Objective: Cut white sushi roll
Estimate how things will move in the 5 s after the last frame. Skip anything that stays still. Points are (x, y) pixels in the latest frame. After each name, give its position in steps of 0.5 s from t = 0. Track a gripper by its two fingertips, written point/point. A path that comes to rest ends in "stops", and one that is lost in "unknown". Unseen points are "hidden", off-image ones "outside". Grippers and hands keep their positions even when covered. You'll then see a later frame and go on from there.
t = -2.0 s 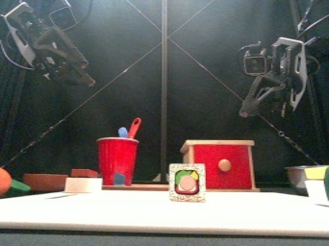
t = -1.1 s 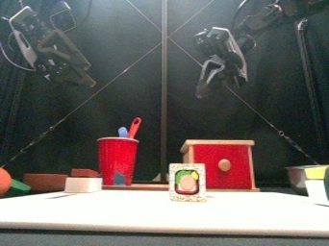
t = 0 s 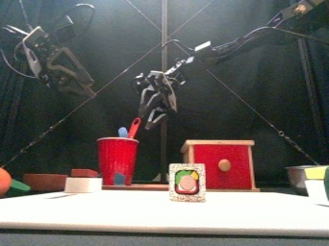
red plastic knife: (125, 150) (125, 150) (125, 150) (125, 150) (124, 149) (127, 141) (133, 114) (135, 91) (140, 77) (155, 87) (165, 93)
robot's left gripper: (96, 92)/(93, 79) (92, 98)/(90, 83) (91, 100)/(90, 85) (91, 101)/(90, 87) (90, 102)/(89, 88) (90, 104)/(90, 90) (94, 98)/(95, 85) (101, 84)/(99, 71) (103, 77)/(101, 63) (106, 73)/(105, 58) (126, 79)/(122, 62)
robot's right gripper: (137, 110)/(145, 125) (127, 114)/(135, 128) (126, 114)/(133, 127) (126, 118)/(132, 127) (126, 120)/(129, 125) (128, 120)/(129, 121) (137, 87)/(137, 89) (140, 62)/(141, 64) (153, 41)/(153, 43) (175, 52)/(175, 54) (187, 63)/(187, 65)

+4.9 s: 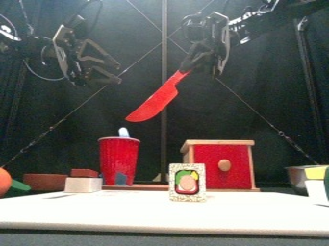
red plastic knife: (162, 94) (174, 90) (181, 88) (188, 91) (195, 115) (202, 139) (206, 152) (205, 158) (204, 165) (200, 163) (205, 145)
robot's left gripper: (122, 77)/(119, 61) (152, 99)/(151, 84) (167, 102)/(167, 89) (164, 100)/(164, 96) (163, 118)/(162, 114) (162, 144)/(161, 141) (166, 153)/(165, 151) (165, 161)/(164, 160) (158, 182)/(157, 183) (159, 158)/(158, 157) (161, 151)/(159, 149)
robot's right gripper: (184, 65)/(184, 68) (207, 58)/(207, 61) (214, 60)/(214, 62) (222, 68)/(221, 71) (248, 109)/(247, 112) (257, 139)/(255, 141) (265, 146)/(263, 148) (263, 147)/(261, 149) (263, 177)/(261, 177) (255, 158)/(253, 158) (263, 140)/(261, 141)

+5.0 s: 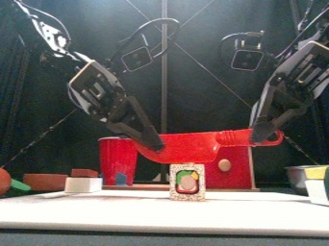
red plastic knife: (205, 145) (205, 149) (204, 162) (202, 174) (201, 157) (202, 142) (203, 147) (206, 164) (208, 176) (205, 152) (204, 126)
white sushi roll: (187, 182) (187, 182) (187, 182) (188, 183) (189, 183) (189, 183) (189, 183) (192, 183) (196, 184) stops
robot's left gripper: (161, 151)/(159, 149) (160, 155)/(158, 154) (158, 168)/(156, 168) (152, 182)/(149, 182) (156, 153)/(154, 152) (159, 139)/(156, 137) (158, 147)/(155, 145) (156, 168)/(152, 167) (151, 184)/(146, 184) (154, 151)/(150, 150) (169, 111)/(167, 109)
robot's right gripper: (263, 140)/(261, 141) (263, 143)/(261, 144) (264, 160)/(262, 162) (273, 180)/(271, 181) (263, 150)/(260, 151) (268, 134)/(265, 135) (273, 144)/(270, 146) (279, 157)/(276, 159) (292, 179)/(288, 180) (280, 145)/(276, 147) (256, 114)/(253, 115)

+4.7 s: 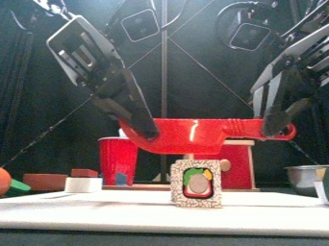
red plastic knife: (204, 134) (205, 120) (208, 108) (222, 106) (235, 104) (264, 138) (288, 166) (294, 172) (299, 176) (300, 186) (297, 195)
robot's left gripper: (163, 125)/(159, 123) (173, 109)/(170, 104) (177, 93)/(173, 79) (161, 90)/(154, 76) (149, 98)/(141, 86) (147, 101)/(139, 89) (147, 111)/(139, 101) (147, 114)/(140, 104) stops
robot's right gripper: (269, 127)/(265, 128) (256, 108)/(253, 109) (262, 113)/(260, 115) (286, 112)/(284, 114) (278, 100)/(277, 103) (308, 131)/(309, 134) outside outside outside outside (296, 105)/(296, 133)

